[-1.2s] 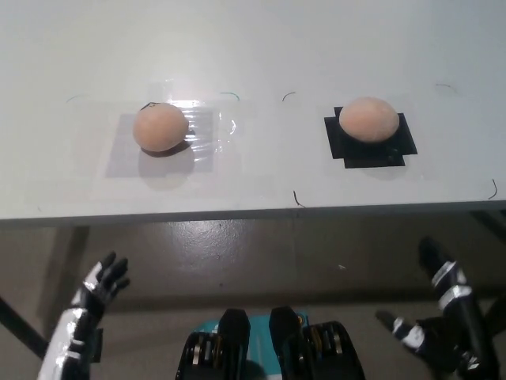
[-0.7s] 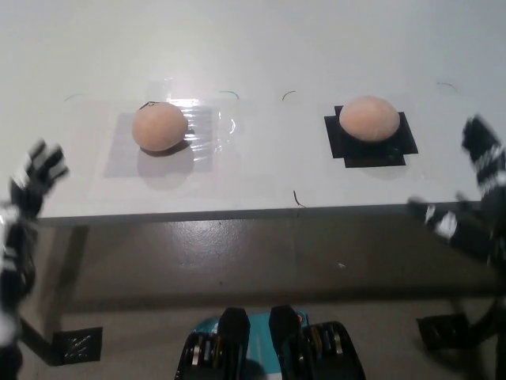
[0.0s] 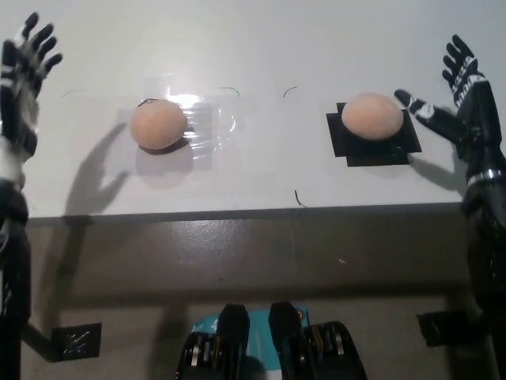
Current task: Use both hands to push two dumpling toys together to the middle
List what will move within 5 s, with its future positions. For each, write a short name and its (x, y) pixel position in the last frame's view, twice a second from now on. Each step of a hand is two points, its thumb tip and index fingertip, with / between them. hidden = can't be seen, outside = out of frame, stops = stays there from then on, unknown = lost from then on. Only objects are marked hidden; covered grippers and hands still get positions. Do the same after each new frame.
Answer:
peach plush dumpling toy: (158, 124) (158, 124) (158, 124) (162, 125) (176, 129) (195, 135) (214, 142) (228, 149) (230, 158) stops
peach plush dumpling toy: (372, 116) (372, 116) (372, 116) (372, 116) (364, 116) (340, 120) (309, 130) (291, 136) (284, 142) stops
left robot hand: (9, 42)/(35, 14) (83, 2)/(94, 0) (108, 47)/(115, 44) (125, 80)/(130, 76) (145, 100)/(151, 95) (165, 108)/(170, 101) (187, 116)/(192, 107) (207, 120)/(212, 111) (217, 123)/(220, 113) (207, 121)/(208, 111) (166, 111)/(167, 98)
right robot hand: (397, 93)/(455, 36) (391, 58)/(447, 17) (392, 63)/(444, 27) (382, 79)/(432, 47) (354, 107)/(399, 78) (325, 122)/(368, 91) (293, 139)/(338, 99) (276, 140)/(318, 102) (264, 146)/(305, 105) (288, 140)/(332, 95) (337, 131)/(385, 80)

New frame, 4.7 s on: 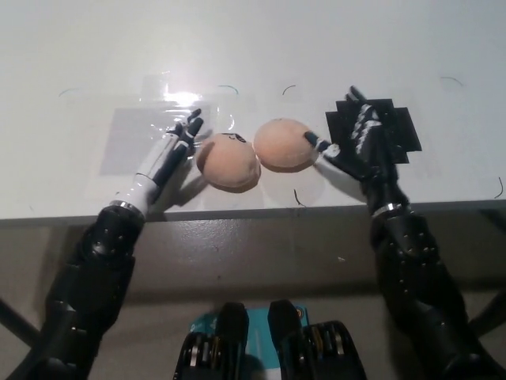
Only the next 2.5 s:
left robot hand: (199, 120)/(199, 110) (144, 105)/(146, 90) (132, 168)/(130, 153) (94, 246)/(87, 235) (92, 273)/(84, 260) (95, 274)/(87, 260)
right robot hand: (307, 135)/(353, 87) (357, 128)/(407, 75) (383, 194)/(431, 139) (385, 271)/(429, 206) (380, 296)/(425, 229) (379, 298)/(423, 231)

